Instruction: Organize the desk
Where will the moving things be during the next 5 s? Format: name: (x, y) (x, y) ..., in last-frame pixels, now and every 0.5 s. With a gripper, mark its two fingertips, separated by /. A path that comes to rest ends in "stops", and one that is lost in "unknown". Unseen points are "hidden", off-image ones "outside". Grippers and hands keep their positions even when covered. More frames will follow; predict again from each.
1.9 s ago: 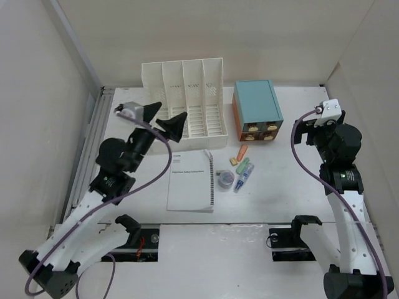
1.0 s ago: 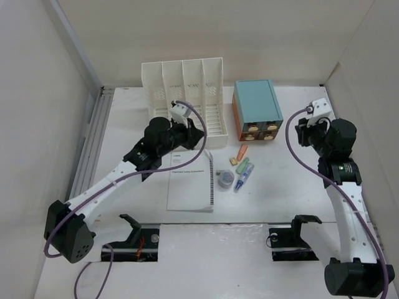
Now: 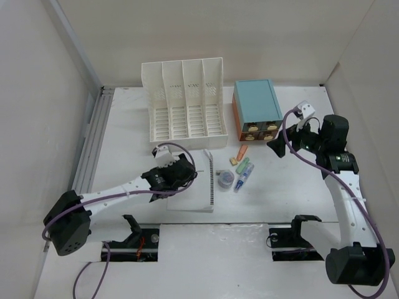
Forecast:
white spiral-bound booklet: (191, 181) (191, 181) (191, 181) (191, 181) (191, 181) (194, 182) (198, 180) (202, 179) (195, 134) (180, 98) (171, 99)
robot's left gripper: (171, 180)/(190, 171) (163, 178)/(180, 166) (166, 181)/(184, 171) (168, 182)/(186, 173) (171, 183)/(187, 175) (163, 178)/(181, 167) (171, 178)/(186, 173) (187, 174)/(188, 174) (184, 138)/(185, 138) (176, 94)/(178, 94) (169, 100)/(171, 100)
robot's right gripper: (267, 142)/(283, 130) (229, 162)/(235, 149) (209, 165)/(218, 156) (201, 166)/(213, 160) (199, 165)/(204, 163) (200, 168)/(200, 168) (204, 158)/(204, 158) (204, 159)/(204, 159) (215, 139)/(221, 126) (236, 121)/(246, 107) (236, 121)/(246, 107)

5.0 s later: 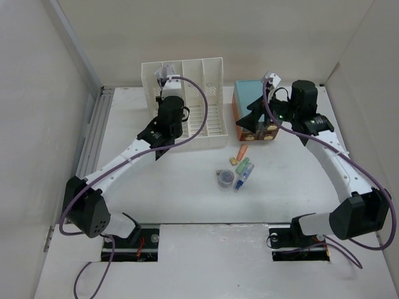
white spiral-bound booklet: (170, 99) (174, 103) (175, 101) (175, 100) (175, 96) (178, 102) (176, 104) stops
robot's left gripper: (169, 100)/(171, 99) (174, 106)/(176, 106) (180, 107)/(182, 107) (175, 103)/(177, 103) (176, 95)/(178, 96) (181, 102)/(183, 102) (173, 101)/(185, 101) (156, 55)/(173, 50) (151, 52)/(162, 49) (173, 86)/(187, 85) (174, 92)/(187, 92)
robot's right gripper: (236, 121)/(246, 107) (236, 122)/(245, 109) (234, 125)/(244, 112) (236, 124)/(245, 112) (235, 126)/(243, 114) (234, 128)/(242, 116) (234, 130)/(241, 118) stops

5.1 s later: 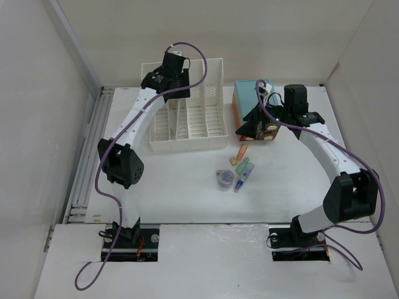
white spiral-bound booklet: (175, 106) (178, 104) (178, 94) (175, 98) (176, 103) (176, 110) stops
robot's left gripper: (173, 95)/(185, 94) (175, 93)/(177, 93) (174, 92)/(176, 92) (175, 98)/(177, 98) (176, 101)/(178, 101) (166, 106)/(187, 103) (163, 105)/(188, 105) (173, 136)/(195, 140) (176, 137)/(197, 142) stops
robot's right gripper: (236, 131)/(243, 119) (236, 131)/(242, 119) (236, 132)/(242, 120) (238, 130)/(244, 119) (238, 131)/(244, 119) (238, 131)/(244, 120) (268, 111)/(268, 111) (249, 150)/(264, 143) (237, 142)/(254, 138) (242, 132)/(260, 130) (248, 127)/(259, 127)

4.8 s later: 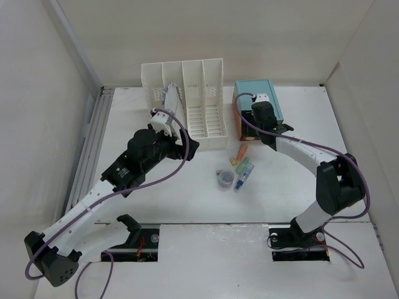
small clear drawer with gold knob: (252, 127) (252, 127) (254, 133) (255, 136) stops
robot's right gripper: (245, 128)/(260, 127) (249, 128)/(258, 127) (252, 141)/(261, 140) (244, 147)/(262, 140) (230, 174)/(231, 153) (228, 187)/(226, 167) (225, 186)/(223, 171) (224, 184)/(223, 171) (231, 137)/(239, 124) (248, 126)/(260, 116) (248, 133)/(259, 124)

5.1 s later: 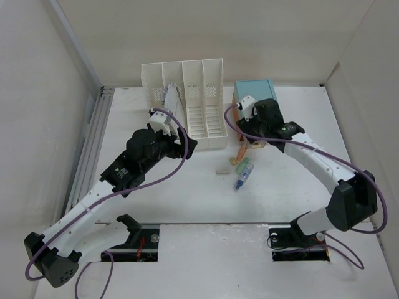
small clear drawer with gold knob: (255, 138) (255, 138) (255, 136) (253, 130) (252, 127) stops
small clear drawer with gold knob: hidden hidden hidden hidden hidden (272, 126) (272, 126) (272, 126) (274, 134) (276, 137) (276, 137)
robot's left gripper: (177, 136)/(196, 141) (177, 136)/(196, 141) (177, 137)/(196, 141) (178, 137)/(197, 142) (184, 139)/(204, 144) (205, 159)/(214, 162) (208, 165)/(224, 169) (208, 165)/(223, 169) (208, 164)/(224, 169) (209, 165)/(225, 170) (212, 169)/(215, 169)
robot's right gripper: (247, 133)/(258, 124) (250, 125)/(250, 125) (247, 154)/(247, 154) (255, 142)/(255, 142) (259, 131)/(260, 129) (262, 132)/(275, 125) (266, 131)/(279, 128) (268, 128)/(277, 127) (272, 144)/(281, 143) (264, 148)/(282, 144) (260, 165)/(259, 144)

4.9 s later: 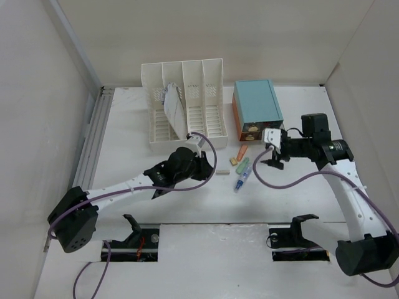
clear bottle with blue cap: (244, 177) (244, 177) (244, 177) hidden hidden hidden hidden hidden hidden (272, 130) (274, 133)
robot's left gripper: (212, 169)/(214, 169) (204, 169)/(218, 172) (192, 163)/(208, 164) (185, 167)/(201, 167) stops
robot's right gripper: (260, 160)/(262, 140) (247, 179)/(241, 169) (245, 183)/(239, 175) (245, 185)/(238, 177) (250, 184)/(243, 177) (243, 182)/(238, 176) (244, 142)/(244, 133) (262, 130)/(265, 122) (266, 134)/(269, 127) (268, 128)/(270, 120) (271, 135)/(271, 124)

